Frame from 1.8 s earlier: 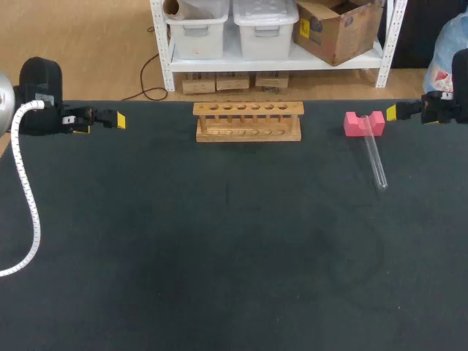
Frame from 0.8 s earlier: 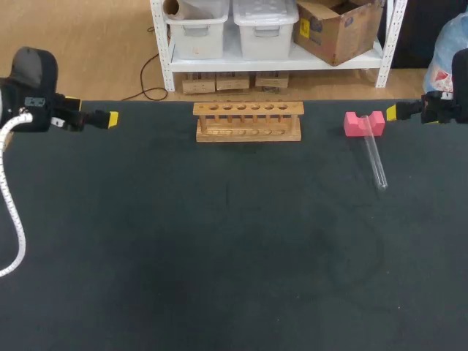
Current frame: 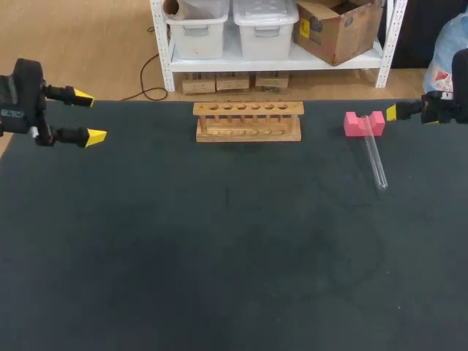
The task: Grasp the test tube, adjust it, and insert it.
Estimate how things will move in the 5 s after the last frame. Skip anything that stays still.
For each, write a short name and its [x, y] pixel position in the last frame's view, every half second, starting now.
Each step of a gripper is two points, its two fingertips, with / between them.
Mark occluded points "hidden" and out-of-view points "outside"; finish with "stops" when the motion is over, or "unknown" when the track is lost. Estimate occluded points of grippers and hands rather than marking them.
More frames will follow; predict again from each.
robot's left gripper: [89, 103]/[100, 136] [108, 99]/[113, 126] [114, 97]/[122, 124] [118, 98]/[127, 125] stops
robot's right gripper: [391, 116]/[423, 119] [391, 116]/[423, 119] [391, 116]/[423, 119] [391, 116]/[423, 119] [391, 116]/[423, 119] [391, 116]/[423, 119] [388, 115]/[421, 116] [370, 122]/[407, 119] [366, 122]/[405, 118] [361, 137]/[401, 130] [354, 143]/[394, 136]

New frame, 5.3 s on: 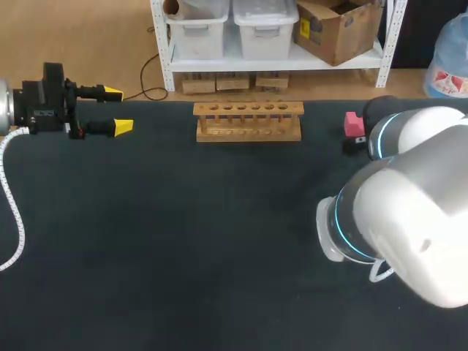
clear glass test tube: hidden [374, 153] [374, 153] [374, 153] [375, 153] [377, 152] [379, 150] [377, 146] [369, 138] [350, 135] [316, 137]
robot's right gripper: [353, 144]/[393, 138] [351, 145]/[390, 140] [354, 147]/[391, 142] [361, 148]/[385, 145] [365, 148]/[380, 146] [370, 147]/[378, 146] [372, 147]/[381, 146] [371, 144]/[380, 143] [371, 130]/[380, 130] [342, 125]/[351, 125] [308, 131]/[318, 130]

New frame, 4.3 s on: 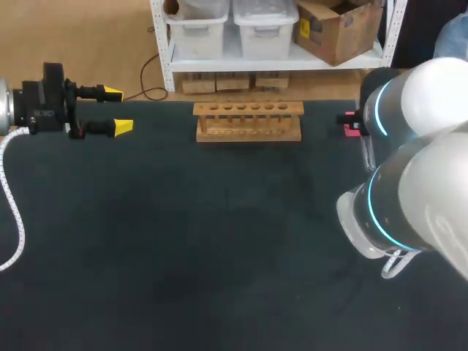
clear glass test tube: [364, 134] [330, 136] [300, 137] [287, 133] [284, 135] [285, 133] [286, 128] stops
robot's right gripper: [358, 124]/[368, 124] [322, 129]/[332, 128] [291, 131]/[301, 130] [281, 127]/[290, 127] [279, 131]/[288, 130] [279, 134]/[288, 133] [282, 120]/[290, 120] [280, 122]/[289, 121] stops

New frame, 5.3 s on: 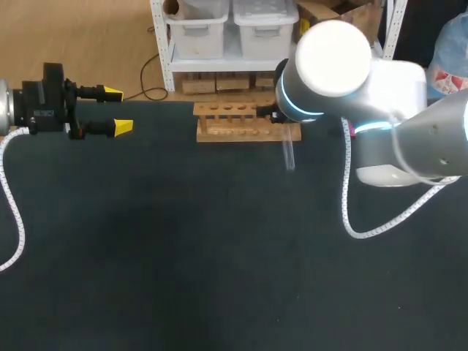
clear glass test tube: [286, 124] [291, 101] [291, 84] [290, 68] [287, 59] [281, 51] [277, 51] [271, 56] [271, 60] [276, 62] [275, 65]
robot's right gripper: [282, 118]/[290, 117] [287, 93]/[296, 93] [288, 71]/[298, 71] [287, 59]/[296, 59] [280, 48]/[289, 49] [277, 39]/[287, 40] [274, 38]/[284, 39] [267, 44]/[276, 45] [272, 44]/[282, 45] [275, 50]/[284, 50] [275, 54]/[285, 54]

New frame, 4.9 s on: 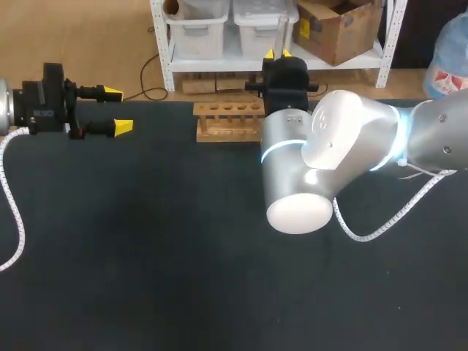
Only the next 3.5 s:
clear glass test tube: [276, 64] [274, 69] [273, 75] [271, 81] [270, 88] [270, 93] stops
robot's right gripper: [275, 52]/[285, 52] [273, 56]/[282, 56] [269, 64]/[279, 64] [268, 71]/[277, 71] [268, 79]/[277, 79] [267, 84]/[276, 84] [259, 80]/[286, 80] [265, 84]/[305, 82]

